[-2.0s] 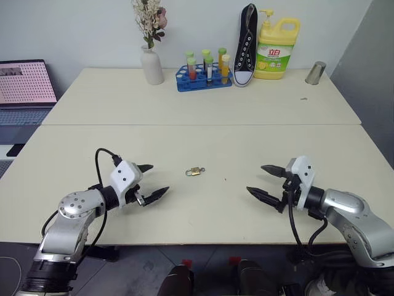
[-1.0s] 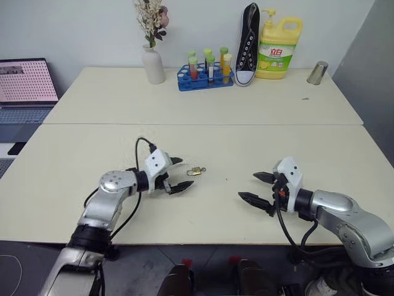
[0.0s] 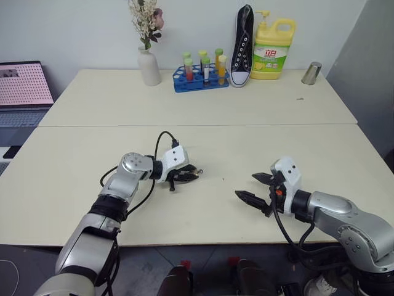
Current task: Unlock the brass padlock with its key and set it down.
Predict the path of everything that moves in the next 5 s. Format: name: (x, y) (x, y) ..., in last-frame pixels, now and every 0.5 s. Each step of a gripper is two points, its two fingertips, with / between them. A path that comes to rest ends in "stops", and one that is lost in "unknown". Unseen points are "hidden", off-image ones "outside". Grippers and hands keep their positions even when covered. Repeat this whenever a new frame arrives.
brass padlock: (191, 172) (214, 182) (219, 181) (220, 183) (221, 184) (222, 186) (220, 183) (219, 181) hidden hidden hidden
small metal key: (200, 171) (225, 182) (230, 180) (231, 183) (232, 185) (233, 186) (231, 182) (230, 181) hidden hidden hidden
left gripper: (196, 168)/(199, 176) (222, 176)/(221, 187) (227, 174)/(227, 184) (229, 177)/(227, 187) (230, 179)/(228, 188) (230, 180)/(228, 190) (229, 177)/(227, 186) (228, 175)/(226, 184) (227, 174)/(226, 184) (227, 172)/(226, 183) (226, 171)/(224, 186)
right gripper: (251, 175)/(235, 191) (244, 175)/(231, 196) (238, 171)/(225, 192) (230, 180)/(228, 185) (230, 182)/(229, 185) (231, 184)/(230, 186) (229, 181)/(228, 182) (227, 180)/(226, 181) (224, 178)/(222, 180) (221, 176)/(219, 180) (221, 176)/(218, 180)

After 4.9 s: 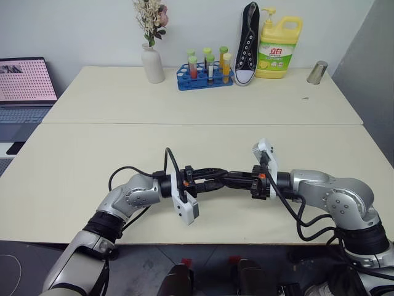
left gripper: (228, 172)/(225, 184) (218, 168)/(220, 193) (206, 166)/(207, 170) (216, 171)/(217, 169) (218, 175)/(218, 173) (217, 177)/(217, 175) (217, 175)/(218, 173) (214, 173)/(215, 171) (204, 173)/(205, 175) (199, 175)/(203, 196) (189, 175)/(197, 205)
right gripper: (220, 176)/(218, 180) (221, 175)/(219, 180) (225, 175)/(223, 179) (223, 176)/(222, 180) (223, 176)/(221, 180) (222, 176)/(221, 181) (223, 176)/(221, 181) (222, 179)/(220, 184) (222, 180)/(221, 185) (223, 182)/(221, 187) (235, 178)/(231, 191)

